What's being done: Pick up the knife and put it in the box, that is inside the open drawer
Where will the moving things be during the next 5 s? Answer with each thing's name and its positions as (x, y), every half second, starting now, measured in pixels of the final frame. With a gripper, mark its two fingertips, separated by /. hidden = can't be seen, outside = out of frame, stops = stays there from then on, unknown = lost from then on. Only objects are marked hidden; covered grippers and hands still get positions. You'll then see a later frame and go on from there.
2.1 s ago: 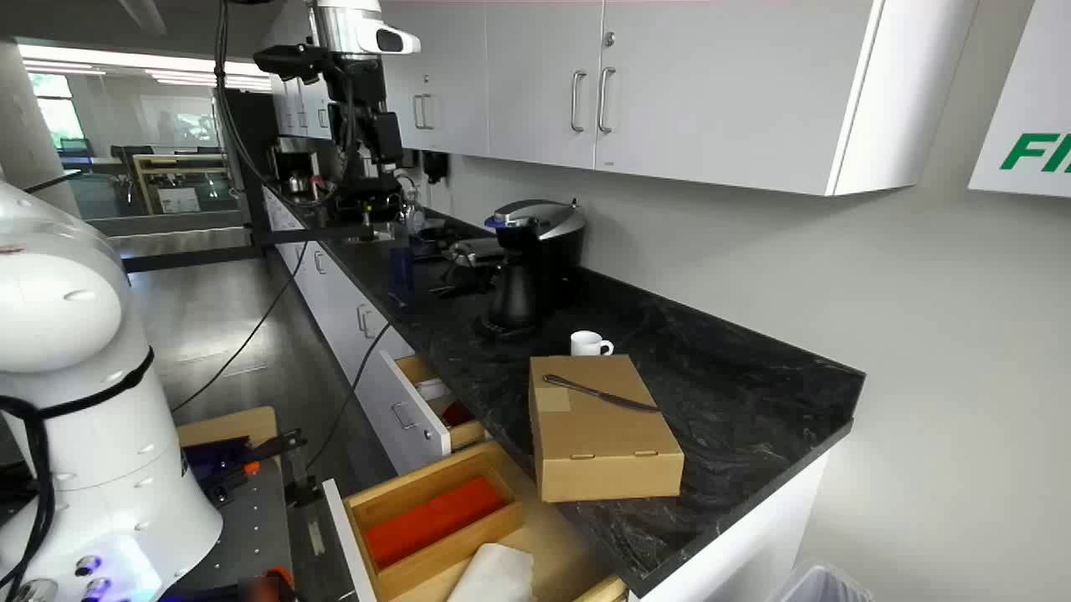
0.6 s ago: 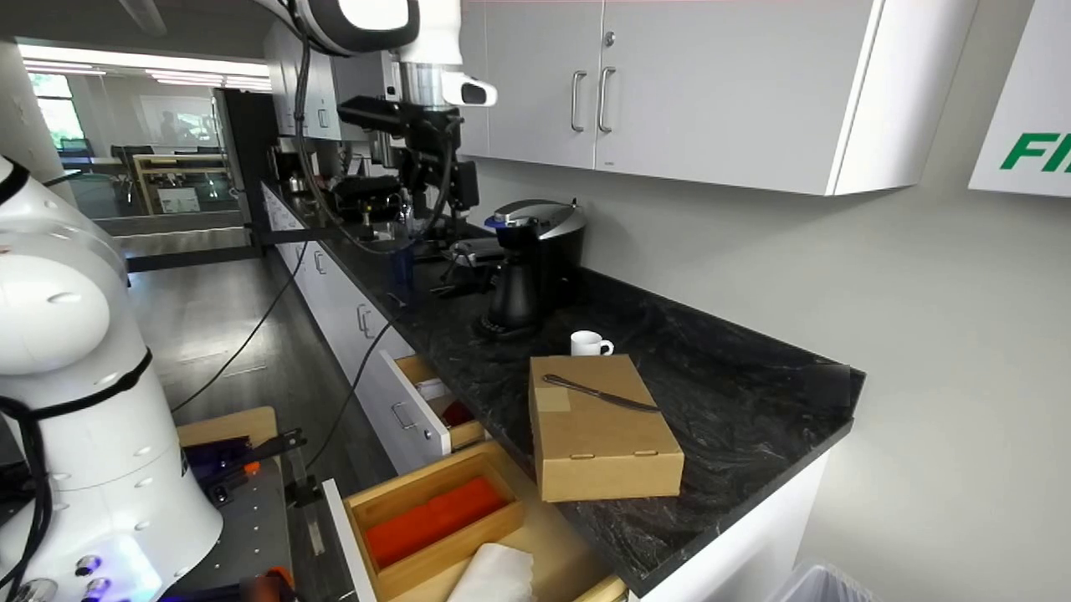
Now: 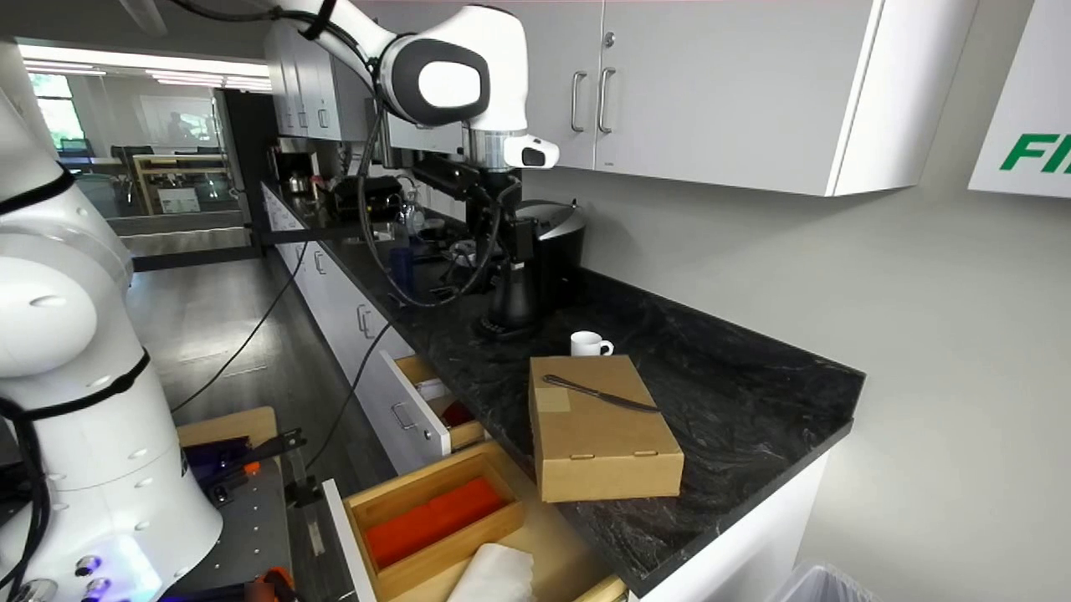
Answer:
gripper: (515, 282)/(487, 263) (532, 294)/(521, 275) (537, 327)/(537, 305) (546, 341)/(549, 317) (546, 348)/(549, 324) (570, 386)/(576, 362) (597, 399)/(604, 374) (601, 404)/(614, 382) (597, 395)/(617, 377) (592, 391)/(615, 375) (585, 386)/(607, 370)

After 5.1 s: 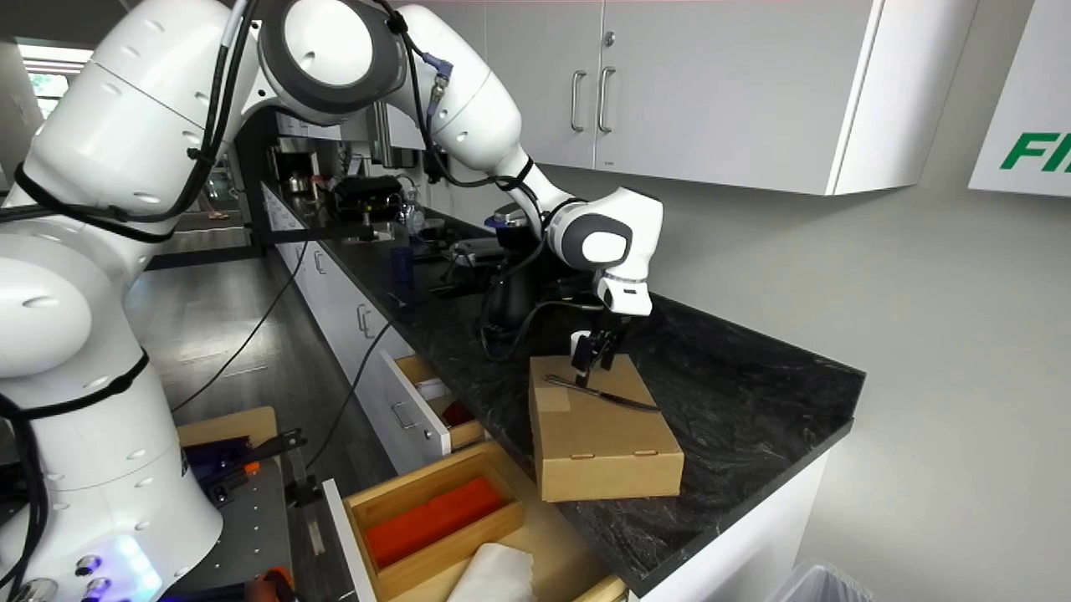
metal table knife: (601, 395) (601, 395) (601, 395) (602, 395) (602, 395) (602, 395) (602, 395) (603, 394) (604, 393) (603, 388) (597, 366)
gripper: (584, 386)/(606, 370) (580, 393)/(604, 375) (568, 404)/(594, 385) (572, 407)/(597, 385) (571, 407)/(597, 386) (574, 400)/(600, 378) (570, 401)/(591, 384) (570, 399)/(579, 392) (572, 397)/(576, 394) (583, 382)/(587, 380) (582, 362)/(587, 360)

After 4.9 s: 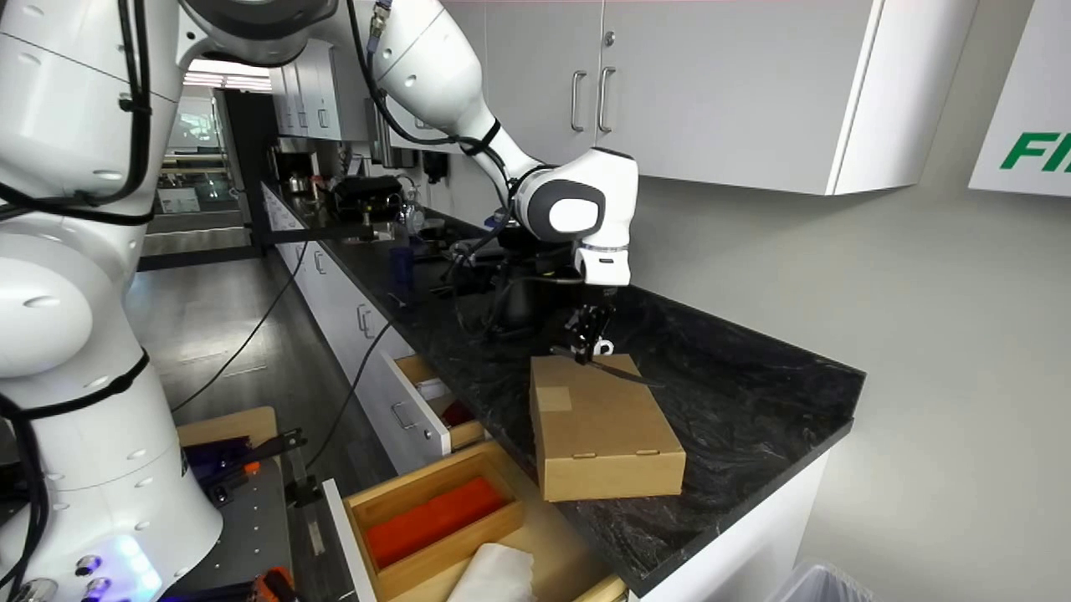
metal table knife: (599, 366) (580, 368) (542, 373) (484, 387) (429, 413) (408, 424) (421, 419) (432, 416) (437, 418) (440, 515) (432, 532)
gripper: (584, 364)/(588, 361) (563, 367)/(565, 364) (523, 373)/(524, 370) (465, 386)/(465, 382) (407, 420)/(405, 416) (397, 428)/(394, 424) (412, 426)/(409, 422) (418, 419)/(415, 415) (422, 423)/(419, 420) (426, 427)/(419, 417) (459, 398)/(447, 373)

